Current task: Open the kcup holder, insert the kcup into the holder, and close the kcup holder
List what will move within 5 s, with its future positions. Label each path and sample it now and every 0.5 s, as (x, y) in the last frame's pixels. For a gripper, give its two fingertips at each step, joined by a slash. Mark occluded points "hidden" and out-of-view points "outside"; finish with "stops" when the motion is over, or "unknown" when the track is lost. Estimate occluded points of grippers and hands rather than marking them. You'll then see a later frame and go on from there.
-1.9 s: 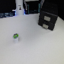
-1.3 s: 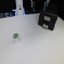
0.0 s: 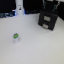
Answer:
black k-cup holder drawer with silver handle: (48, 16) (48, 16) (48, 16) (48, 16) (48, 17) (48, 17) (48, 18) (48, 20) (47, 21) (47, 23) (46, 24)
robot gripper: (44, 9)/(53, 12) (45, 12)/(53, 15) (44, 16)/(52, 19) (44, 19)/(51, 22) (43, 20)/(50, 22) (43, 21)/(50, 23) (43, 21)/(50, 24) (43, 24)/(49, 26) (42, 27)/(49, 29) (41, 30)/(48, 33) (40, 31)/(48, 34)

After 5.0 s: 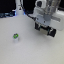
white k-cup with green lid: (16, 38) (16, 38) (16, 38) (16, 38) (16, 38) (16, 38) (16, 38) (16, 38) (16, 38) (16, 38) (17, 37)
robot gripper: (40, 31)/(48, 34) (37, 28)/(45, 34) (34, 26)/(43, 34) (31, 24)/(38, 33) (28, 23)/(32, 33) (23, 24)/(25, 34) (19, 28)/(20, 38) (16, 33)/(16, 43) (16, 34)/(15, 44) (15, 36)/(15, 43) (16, 35)/(16, 39)

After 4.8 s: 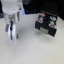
white k-cup with green lid: (16, 39) (18, 34) (22, 26) (29, 18) (35, 12) (40, 11) (44, 11) (45, 12) (45, 14) (44, 16) (44, 16)
robot gripper: (15, 37)/(15, 40) (17, 32)/(17, 37) (20, 25)/(22, 29) (27, 16)/(30, 20) (33, 11)/(37, 13) (37, 10)/(43, 12) (41, 10)/(47, 12) (42, 11)/(48, 13) (42, 13)/(48, 15) (42, 13)/(50, 16) (42, 12)/(51, 15)

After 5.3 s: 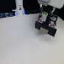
white k-cup with green lid: (44, 16) (44, 16) (45, 16) (46, 15) (47, 14) (48, 16) (48, 17) (48, 17) (48, 17) (47, 18) (47, 20)
robot gripper: (41, 13)/(49, 17) (41, 14)/(48, 18) (42, 14)/(47, 16) (43, 13)/(49, 15) (45, 13)/(50, 14) (46, 14)/(51, 16) (45, 16)/(51, 17) (46, 16)/(51, 18) (46, 15)/(51, 17) (45, 17)/(50, 19) (45, 19)/(50, 20)

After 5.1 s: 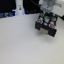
black k-cup holder drawer with silver handle: (46, 24) (46, 24) (46, 24) (46, 24) (46, 24) (46, 24) (46, 24) (47, 23) (47, 21) (48, 19) (48, 17)
robot gripper: (45, 19)/(50, 21) (44, 18)/(52, 20) (44, 16)/(54, 19) (43, 16)/(53, 18) (40, 20)/(52, 22) (39, 27)/(51, 30) (40, 31)/(51, 35) (41, 32)/(51, 33) (43, 31)/(51, 30) (45, 27)/(52, 26) (45, 23)/(52, 21)

